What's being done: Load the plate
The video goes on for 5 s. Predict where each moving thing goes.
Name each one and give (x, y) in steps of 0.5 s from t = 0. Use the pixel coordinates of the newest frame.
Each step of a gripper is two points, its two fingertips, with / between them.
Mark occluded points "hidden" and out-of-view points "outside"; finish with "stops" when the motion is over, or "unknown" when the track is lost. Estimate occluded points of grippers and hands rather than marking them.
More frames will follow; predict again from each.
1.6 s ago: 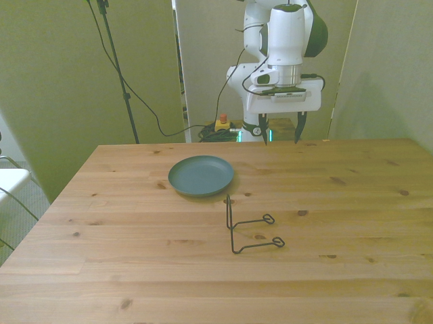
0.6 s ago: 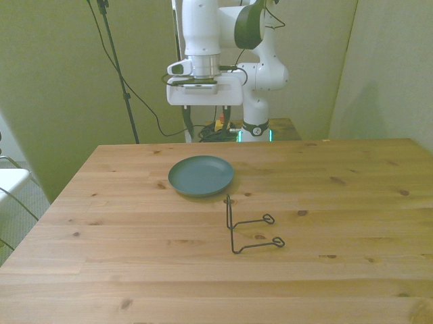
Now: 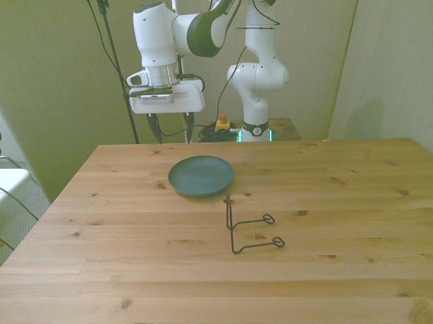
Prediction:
teal plate: (201, 176) (201, 176) (201, 176) (201, 176) (201, 176) (201, 176) (201, 176) (201, 176) (200, 176) (214, 166) (225, 161)
robot gripper: (161, 144)/(189, 144) (158, 155)/(184, 152) (154, 166)/(178, 160) (151, 177)/(173, 167) (163, 177)/(186, 167) (170, 179)/(193, 170) (170, 179)/(188, 174) (170, 179)/(178, 178) (170, 179)/(175, 178) (183, 163)/(187, 162) (194, 150)/(197, 148)

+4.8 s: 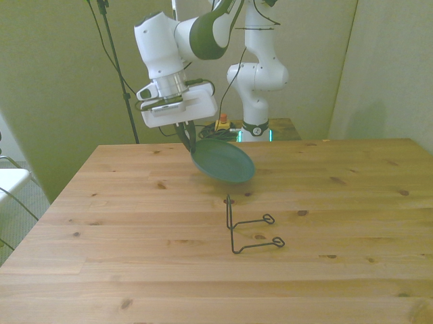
teal plate: (223, 161) (229, 161) (235, 162) (242, 170) (251, 189) (255, 192) (257, 191) (249, 190) (239, 195) (242, 202) (247, 207)
robot gripper: (191, 153)/(194, 152) (199, 145)/(202, 143) (206, 137)/(210, 134) (214, 138)/(219, 135) (224, 155)/(230, 152) (230, 156)/(238, 153) (236, 154)/(244, 151) (230, 151)/(238, 149) (221, 158)/(229, 156) (223, 166)/(232, 164) (227, 171)/(235, 169)

